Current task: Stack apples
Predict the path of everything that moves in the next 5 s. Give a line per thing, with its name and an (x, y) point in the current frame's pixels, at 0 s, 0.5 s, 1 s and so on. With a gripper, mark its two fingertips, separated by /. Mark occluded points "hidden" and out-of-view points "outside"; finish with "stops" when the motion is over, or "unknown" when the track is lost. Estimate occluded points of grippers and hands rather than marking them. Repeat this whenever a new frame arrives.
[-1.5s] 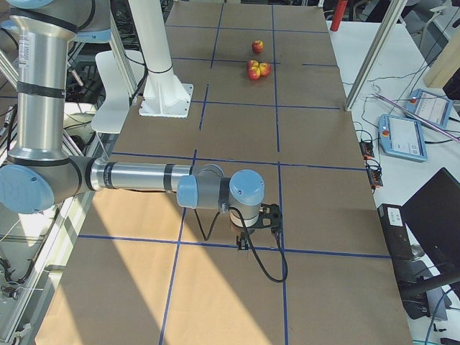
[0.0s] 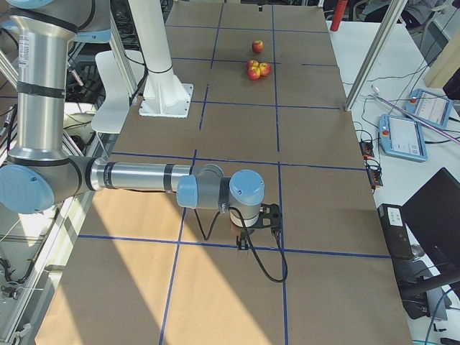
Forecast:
right gripper: (260, 11)/(260, 6) (258, 31)/(258, 25) (257, 45)/(257, 38) (256, 47)/(257, 41) (255, 50)/(256, 44) (255, 50)/(255, 45) (253, 46)/(254, 41) (255, 42)/(255, 37) (260, 44)/(260, 39) (262, 48)/(262, 43) (259, 54)/(259, 49)

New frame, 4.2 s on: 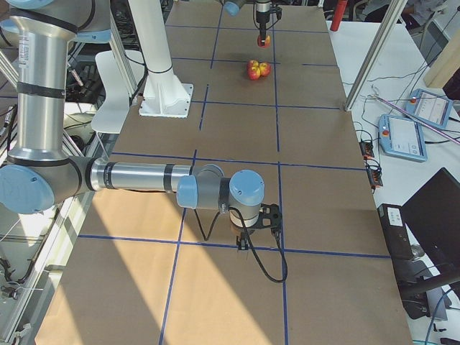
red-yellow apple: (264, 41) (261, 47) (259, 53) (256, 59) stops
right gripper: (263, 45)/(263, 40) (261, 51)/(261, 46) (258, 56)/(258, 51) (256, 62)/(256, 57) (256, 63)/(256, 57) (257, 62)/(257, 56) (258, 61)/(258, 54) (262, 50)/(262, 43) (269, 27)/(269, 21) outside outside

